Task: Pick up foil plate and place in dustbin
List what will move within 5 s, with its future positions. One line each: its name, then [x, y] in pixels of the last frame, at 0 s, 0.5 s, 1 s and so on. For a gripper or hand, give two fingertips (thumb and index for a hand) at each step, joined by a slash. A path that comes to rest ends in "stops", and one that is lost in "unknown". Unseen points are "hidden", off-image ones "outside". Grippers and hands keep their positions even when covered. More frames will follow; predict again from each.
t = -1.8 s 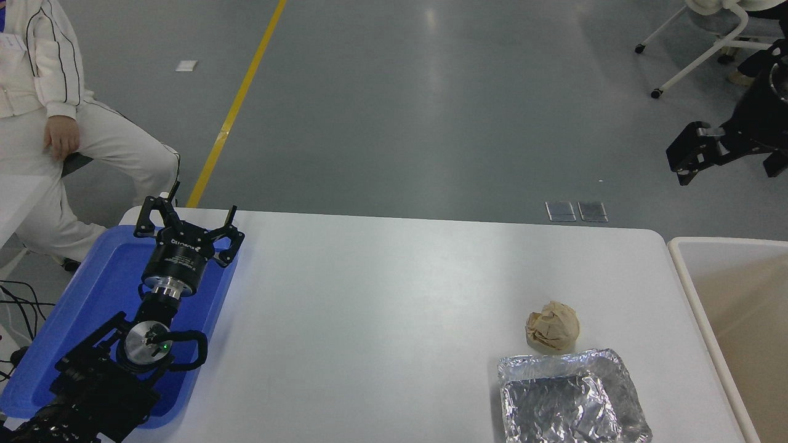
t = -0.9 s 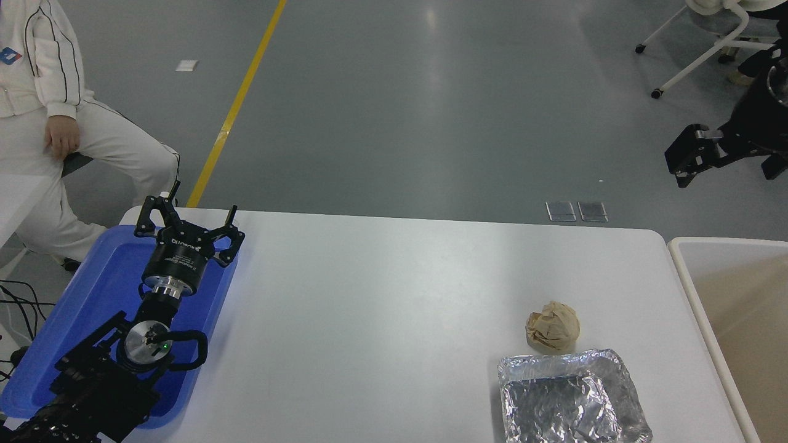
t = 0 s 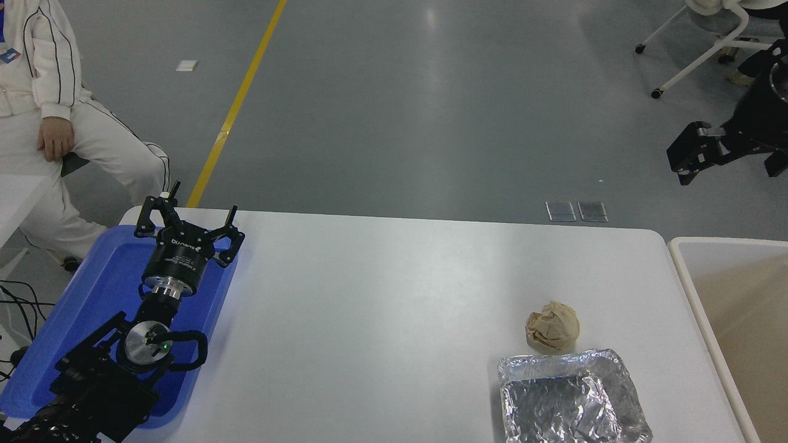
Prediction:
left hand: outside outside outside outside [0, 12]/[6, 20] [7, 13]/[14, 23] [9, 15]/[18, 26] [6, 26]/[15, 36] [14, 42]/[23, 50] [60, 106]/[73, 115] [82, 130]/[94, 144]
right hand: [38, 149]/[49, 160] [36, 150]/[46, 161] [39, 148]/[48, 160] [41, 148]/[50, 160] [36, 149]/[46, 161] [37, 150]/[46, 160] [42, 152]/[51, 161] [47, 163]/[57, 171] [49, 172]/[60, 180] [51, 174]/[60, 181] [56, 178]/[67, 186]
robot's right gripper: [692, 178]/[776, 169] [691, 182]/[775, 173] [667, 205]/[744, 199] [655, 272]/[724, 261] [651, 332]/[716, 325] [628, 375]/[690, 373] [603, 372]/[658, 370] [605, 392]/[653, 391] [611, 400]/[642, 400] [633, 416]/[633, 416] [646, 413]/[646, 413]

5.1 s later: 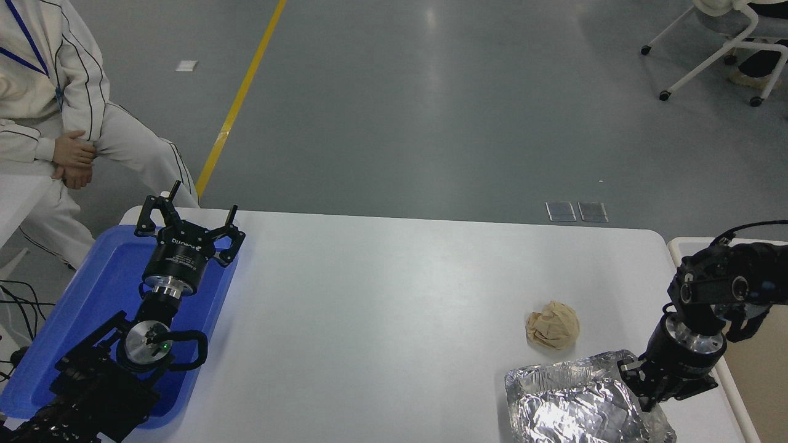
silver foil tray: [586, 410] [586, 366] [579, 288] [594, 247] [628, 207] [619, 186] [659, 180] [710, 183] [763, 205] [785, 240] [787, 290]
robot's right gripper: [650, 412]/[650, 412] [654, 368]/[654, 368] [645, 283]/[645, 283] [670, 232]/[670, 232] [708, 192]/[708, 192] [703, 174]/[703, 174] [712, 170]/[712, 170] outside outside outside outside

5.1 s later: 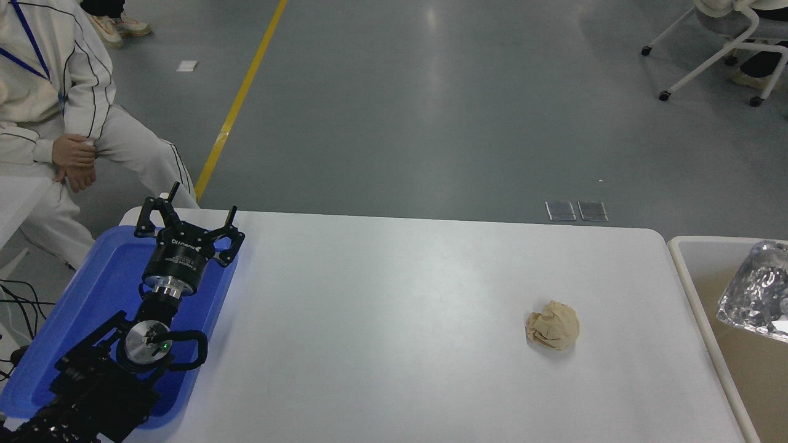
silver foil tray: [787, 300] [787, 332] [787, 296] [787, 293] [787, 303] [787, 305] hidden hidden hidden hidden hidden
robot's right gripper: outside outside outside outside outside outside outside outside outside outside [784, 324]/outside

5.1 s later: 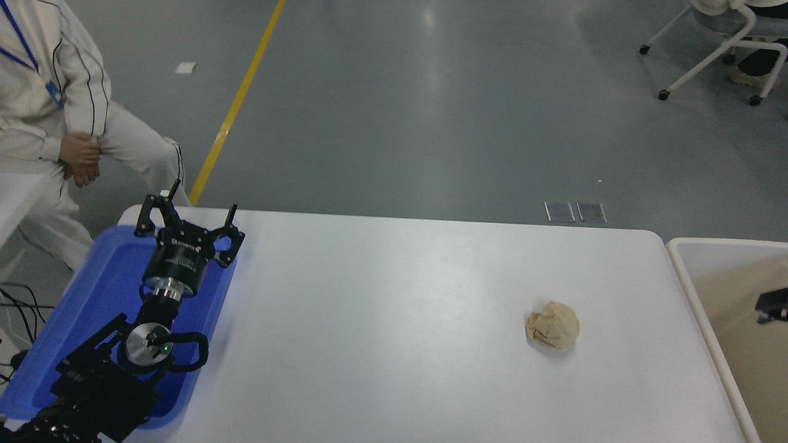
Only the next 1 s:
left hand: [91, 135]/[101, 148] [69, 150]/[79, 165] [69, 177]/[86, 187]
right hand: [65, 178]/[78, 187] [84, 153]/[93, 163] [119, 132]/[126, 143]
robot's right gripper: [770, 325]/outside [718, 288]/outside [641, 268]/[711, 264]

